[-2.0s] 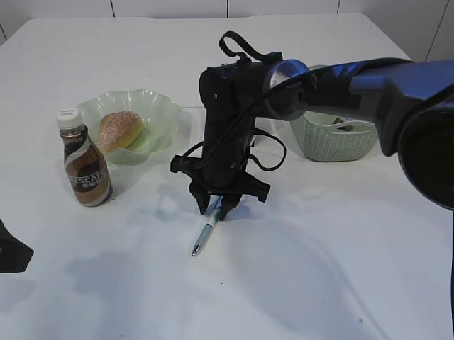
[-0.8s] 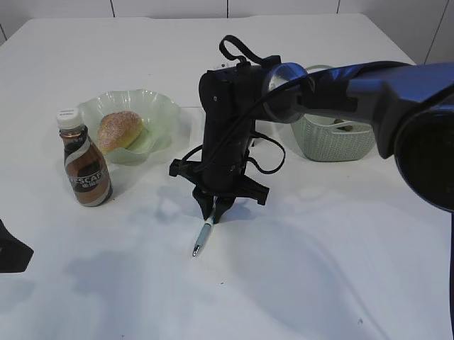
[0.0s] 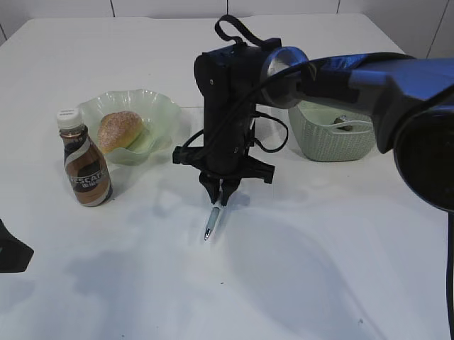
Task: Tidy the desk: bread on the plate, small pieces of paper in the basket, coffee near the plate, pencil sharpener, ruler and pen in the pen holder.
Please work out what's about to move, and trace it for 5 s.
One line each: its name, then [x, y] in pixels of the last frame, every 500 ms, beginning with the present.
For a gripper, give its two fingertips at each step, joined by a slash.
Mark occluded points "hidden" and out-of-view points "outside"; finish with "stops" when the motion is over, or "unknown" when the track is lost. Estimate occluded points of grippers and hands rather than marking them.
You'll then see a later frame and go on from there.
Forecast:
light blue pen: [216, 207] [215, 160] [220, 120] [225, 81] [223, 63] [245, 40] [244, 44] [243, 49] [239, 71] [239, 76] [240, 85]
robot's left gripper: outside/[21, 259] outside/[22, 259] outside/[22, 258] outside/[22, 258] outside/[23, 256] outside/[24, 251] outside/[26, 247] outside/[28, 240] stops
robot's right gripper: [219, 198]/[225, 199] [207, 141]/[213, 143] [216, 98]/[223, 99] [225, 75]/[231, 74] [223, 57]/[230, 56] [249, 32]/[255, 32] [241, 26]/[247, 26] [243, 47]/[248, 47] [238, 70]/[243, 70] [239, 73]/[244, 73] [239, 80]/[245, 80]

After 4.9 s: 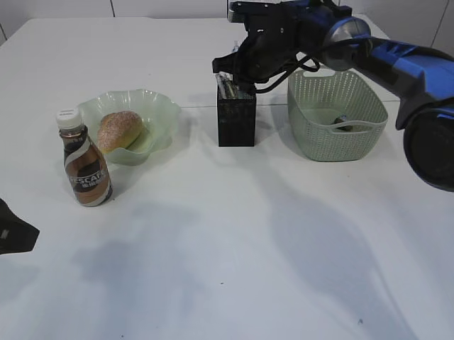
light blue pen: [240, 82] [243, 99] stops
robot's left gripper: outside/[28, 239] outside/[27, 239] outside/[27, 238] outside/[25, 237] outside/[24, 240] outside/[10, 235] outside outside stops
robot's right gripper: [240, 79]/[245, 79] [235, 81]/[247, 81] [245, 46]/[259, 47] outside outside outside outside outside outside stops

